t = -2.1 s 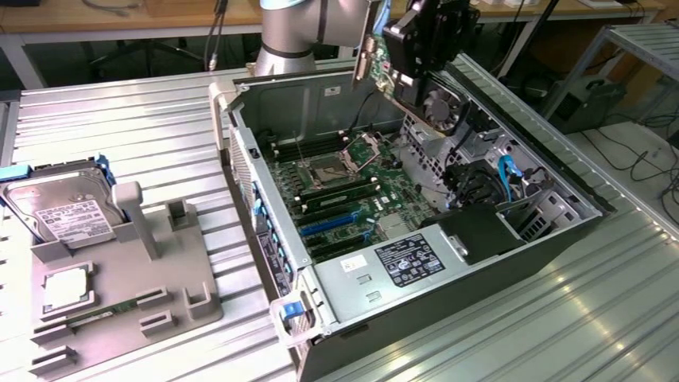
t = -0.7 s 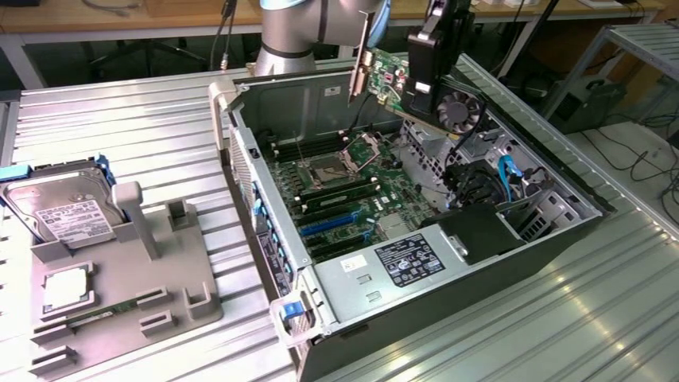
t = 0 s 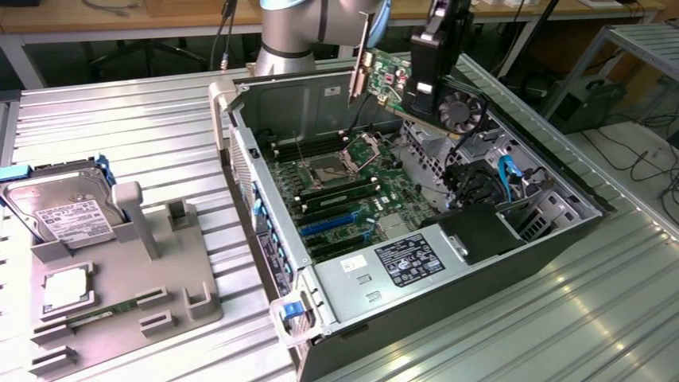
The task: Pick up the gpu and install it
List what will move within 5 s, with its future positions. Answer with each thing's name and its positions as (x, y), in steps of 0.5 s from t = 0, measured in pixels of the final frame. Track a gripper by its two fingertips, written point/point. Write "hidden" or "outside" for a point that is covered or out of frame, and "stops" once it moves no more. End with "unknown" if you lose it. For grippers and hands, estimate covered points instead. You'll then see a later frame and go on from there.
gripper: (429, 104)/(424, 110) (429, 104)/(425, 110) (430, 104)/(425, 110) (431, 104)/(428, 110) (432, 104)/(430, 110) (432, 103)/(431, 110) (433, 102)/(433, 110) (434, 102)/(434, 109) stops

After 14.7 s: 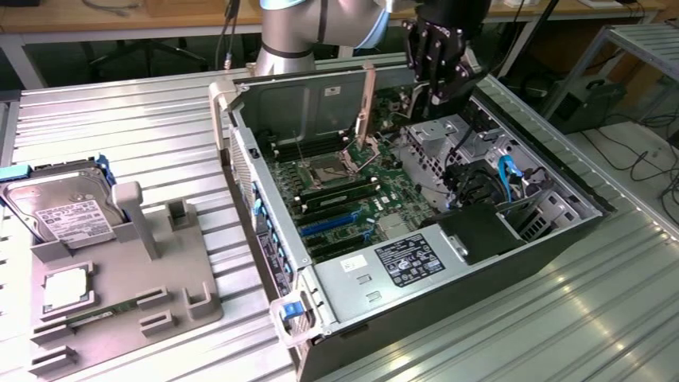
green graphics card: (418, 104) (412, 108) (407, 111) (401, 115) (387, 121) (379, 124) (373, 125) (362, 131) (359, 137) (357, 142) (355, 146)
gripper: (422, 106)/(430, 114) (419, 111)/(427, 119) (414, 115)/(421, 123) (405, 119)/(412, 127) (392, 125)/(398, 133) (385, 126)/(391, 135) (380, 127)/(387, 136) (368, 134)/(374, 143) (365, 140)/(372, 149) (364, 145)/(370, 154) (363, 150)/(368, 159)

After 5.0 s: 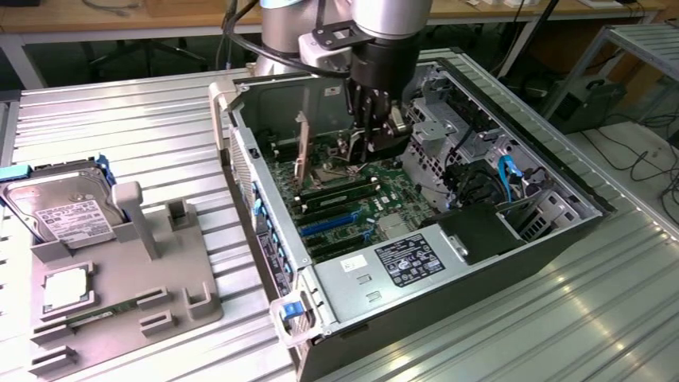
green graphics card: (355, 146) (355, 154) (354, 162) (352, 169) (349, 176) (346, 182) (343, 187) (341, 189) (339, 193) (337, 196) (335, 200)
gripper: (363, 150)/(368, 159) (360, 155)/(365, 164) (363, 165)/(369, 175) (362, 171)/(368, 180) (358, 176)/(364, 186) (352, 183)/(358, 192) (351, 187)/(356, 196) (349, 191)/(355, 200) (346, 196)/(351, 205) (343, 200)/(348, 209) (342, 203)/(347, 212)

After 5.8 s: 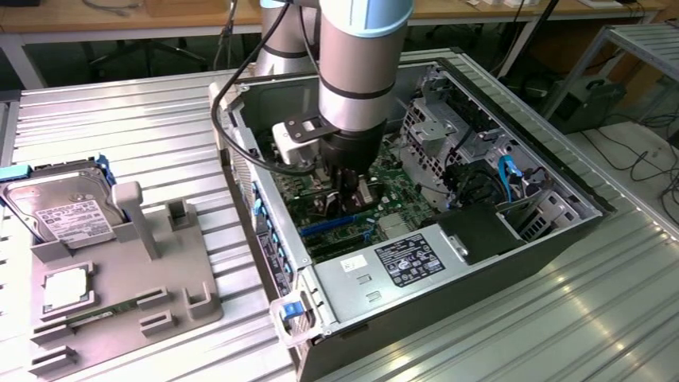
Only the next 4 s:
green graphics card: (332, 206) (331, 207) (330, 209) (330, 210) (329, 211) (327, 213) stops
gripper: (339, 205)/(344, 214) (338, 206)/(343, 215) (336, 207)/(341, 216) (335, 209)/(340, 218) (334, 211)/(339, 220) (333, 212)/(338, 221) (333, 213)/(338, 222) stops

